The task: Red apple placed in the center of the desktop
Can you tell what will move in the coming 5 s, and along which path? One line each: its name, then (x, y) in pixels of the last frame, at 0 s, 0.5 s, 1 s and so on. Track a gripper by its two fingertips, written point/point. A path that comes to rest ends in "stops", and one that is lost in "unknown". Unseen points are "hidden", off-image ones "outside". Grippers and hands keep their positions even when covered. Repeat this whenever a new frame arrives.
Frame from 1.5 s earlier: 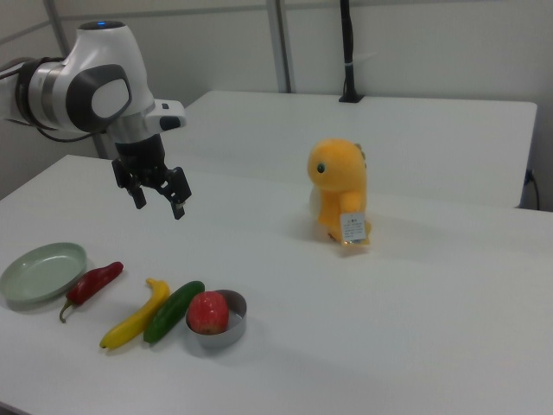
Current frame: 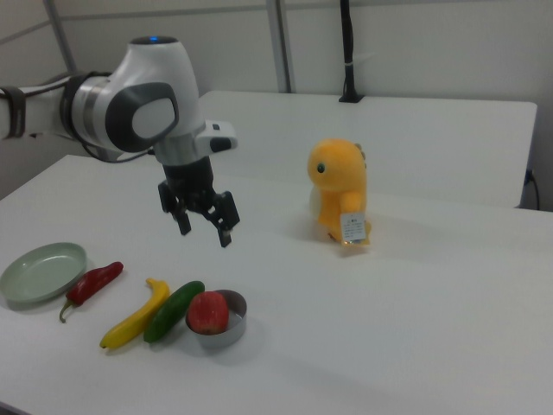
red apple: (207, 314) (207, 314) (207, 314) (207, 314) (205, 314) (204, 302) (204, 277) (191, 239) (184, 226) (181, 230) (176, 234)
gripper: (225, 245)/(188, 234) (229, 270)/(184, 272) (232, 293)/(186, 297) (224, 303)/(178, 308) (217, 309)/(187, 313) (218, 302)/(187, 306) (216, 269)/(185, 275) (196, 231)/(168, 234) (193, 220)/(169, 217) (181, 234)/(162, 227) (180, 236)/(161, 229)

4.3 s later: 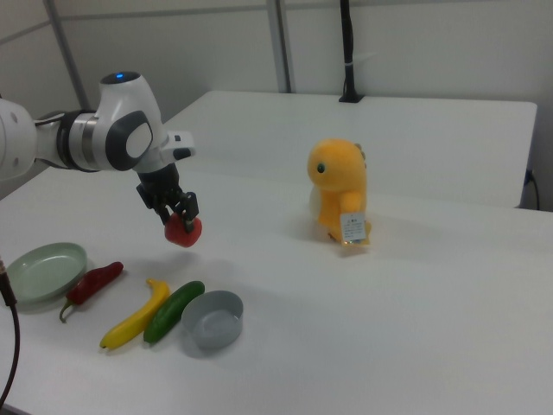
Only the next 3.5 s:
red apple: (183, 228) (177, 233) (177, 235) (185, 234) (197, 232) (196, 230) (189, 228) (196, 227)
gripper: (187, 230)/(167, 224) (179, 236)/(160, 229) (180, 237)/(161, 230) (184, 237)/(165, 231) (197, 244)/(171, 235) (198, 242)/(170, 233) (180, 221)/(152, 213) (173, 193)/(145, 180)

